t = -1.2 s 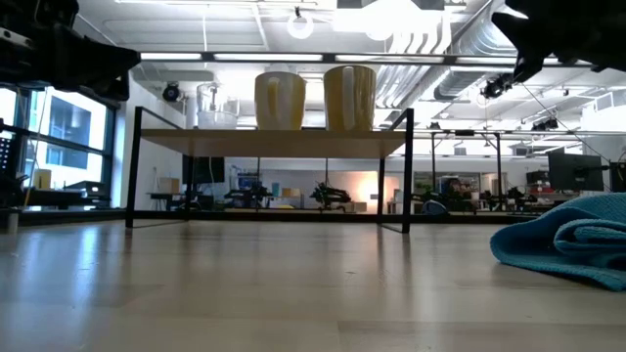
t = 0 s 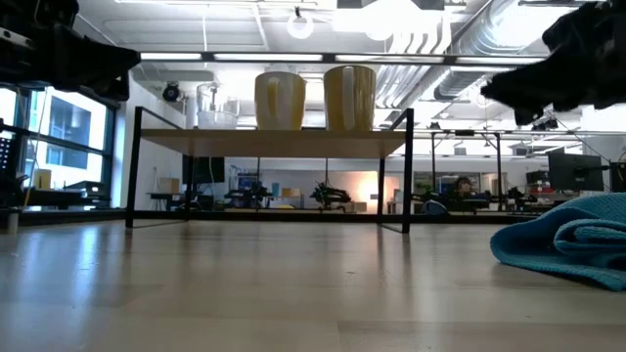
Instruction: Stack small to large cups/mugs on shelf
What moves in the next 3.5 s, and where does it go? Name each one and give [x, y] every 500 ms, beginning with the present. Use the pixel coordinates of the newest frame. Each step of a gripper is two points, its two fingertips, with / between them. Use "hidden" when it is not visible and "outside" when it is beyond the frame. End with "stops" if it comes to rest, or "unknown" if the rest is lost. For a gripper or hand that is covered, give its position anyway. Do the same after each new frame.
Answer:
right gripper: [481, 89]/[481, 93] [488, 106]/[488, 110] stops

